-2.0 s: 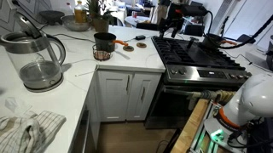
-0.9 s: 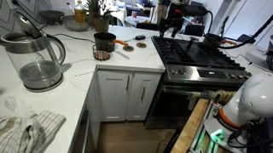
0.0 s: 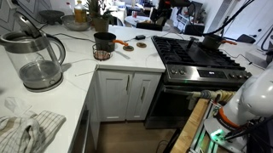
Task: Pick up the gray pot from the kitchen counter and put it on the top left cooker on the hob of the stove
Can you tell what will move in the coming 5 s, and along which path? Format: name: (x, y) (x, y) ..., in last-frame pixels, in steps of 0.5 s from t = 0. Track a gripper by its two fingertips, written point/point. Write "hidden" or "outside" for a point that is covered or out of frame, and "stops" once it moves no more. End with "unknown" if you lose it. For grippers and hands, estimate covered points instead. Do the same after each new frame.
gripper: (162, 26)/(153, 28) (163, 25)/(154, 27) (163, 25)/(154, 27) (152, 29)/(144, 32) (140, 36)/(131, 40) (136, 38)/(127, 42) (133, 37)/(123, 40) (125, 40)/(116, 42) (123, 42)/(113, 43) (120, 42)/(110, 43) (116, 43)/(112, 44)

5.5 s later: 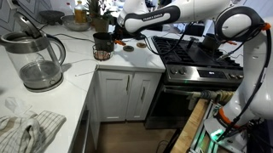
gray pot with orange handle: (105, 42) (104, 41) (103, 37) (116, 25) (132, 17) (151, 22) (162, 25) (163, 27) (170, 31) (173, 34) (174, 36)
gripper: (115, 43)/(112, 44) (113, 39)/(110, 40) (113, 36)/(110, 36) (118, 25)/(115, 25) (139, 17)/(135, 16) (156, 22)/(152, 20) (167, 25)/(163, 24) (166, 26)/(163, 25) (173, 31)/(169, 29) (175, 33)/(172, 31) (175, 35)/(172, 33)

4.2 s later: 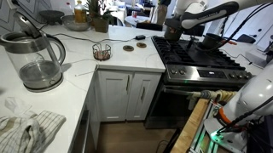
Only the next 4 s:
gripper: (174, 31)/(171, 30) (175, 34)/(172, 32) (174, 35)/(171, 34) (173, 37)/(170, 35) (171, 38)/(168, 36) (170, 38)/(167, 37) (171, 36)/(166, 33) (171, 31)/(162, 28) (165, 28)/(155, 24)

